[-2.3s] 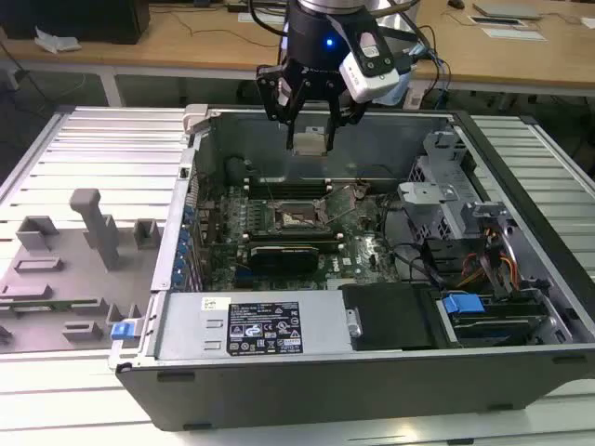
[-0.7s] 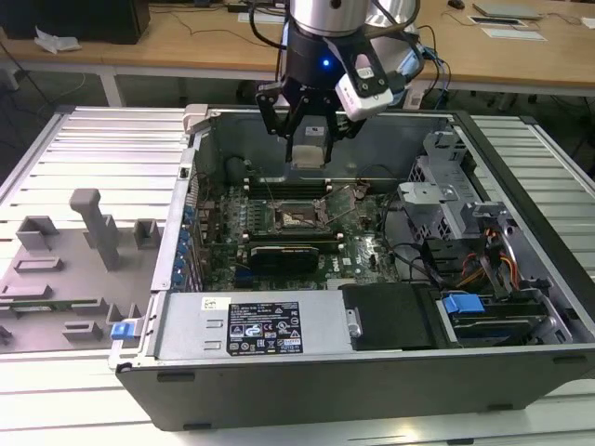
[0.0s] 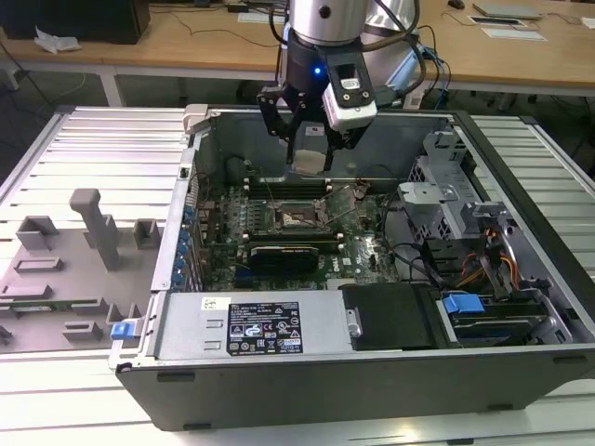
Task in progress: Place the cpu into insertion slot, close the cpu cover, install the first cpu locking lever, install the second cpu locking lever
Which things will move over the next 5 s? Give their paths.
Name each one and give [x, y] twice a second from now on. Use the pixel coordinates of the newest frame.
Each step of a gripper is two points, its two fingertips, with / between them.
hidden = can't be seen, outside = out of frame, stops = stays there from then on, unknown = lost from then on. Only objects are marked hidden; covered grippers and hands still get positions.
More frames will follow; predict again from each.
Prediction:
silver square CPU: [309, 162] [309, 163] [309, 165] [309, 167] [310, 168] [310, 169] [310, 170] [311, 171] [311, 172] [312, 173] [312, 177]
gripper: [325, 167]/[293, 161] [325, 170]/[295, 162] [326, 172]/[297, 162] [326, 174]/[299, 162] [326, 175]/[301, 162] [326, 177]/[303, 162] [326, 179]/[305, 162] [325, 181]/[308, 163] [324, 183]/[310, 164] [324, 185]/[312, 165] [322, 188]/[314, 168]

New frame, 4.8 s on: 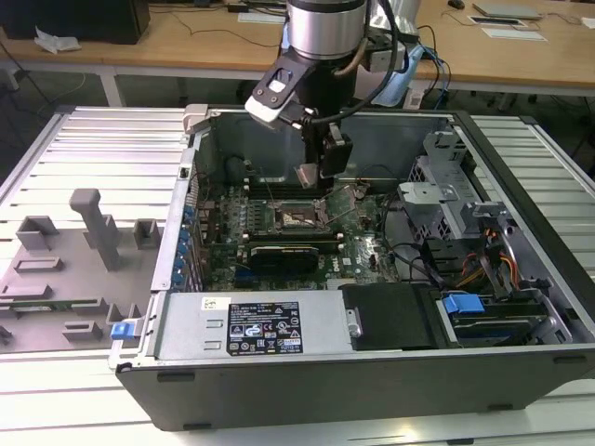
silver square CPU: [312, 175] [312, 179] [312, 184] [311, 189] [310, 190] [310, 192] [308, 196] [307, 200] [305, 204] [303, 206] [301, 208]
gripper: [323, 187]/[313, 166] [321, 192]/[315, 171] [319, 196]/[314, 175] [317, 201]/[313, 181] [315, 205]/[312, 185] [314, 205]/[311, 185] [312, 209]/[310, 190] [311, 212]/[309, 193] [309, 216]/[306, 197] [306, 218]/[304, 199] [304, 219]/[302, 200]

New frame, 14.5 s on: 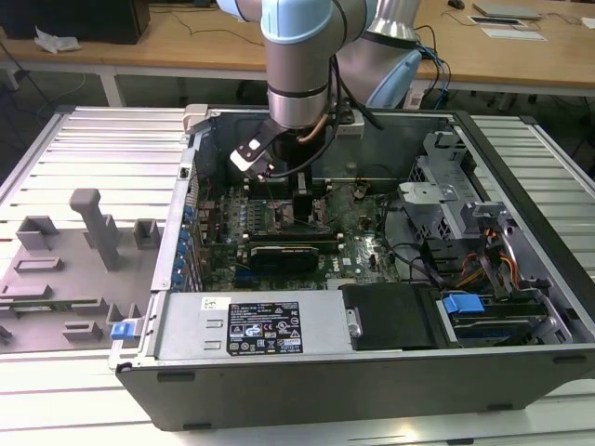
gripper: [301, 223]/[299, 203] [301, 222]/[299, 202] [301, 218]/[300, 207] [300, 212]/[300, 212] [300, 210]/[300, 210] [300, 211]/[300, 211] [299, 213]/[299, 213] [299, 214]/[299, 214] [299, 214]/[299, 214] [299, 213]/[299, 212] [300, 207]/[300, 206]

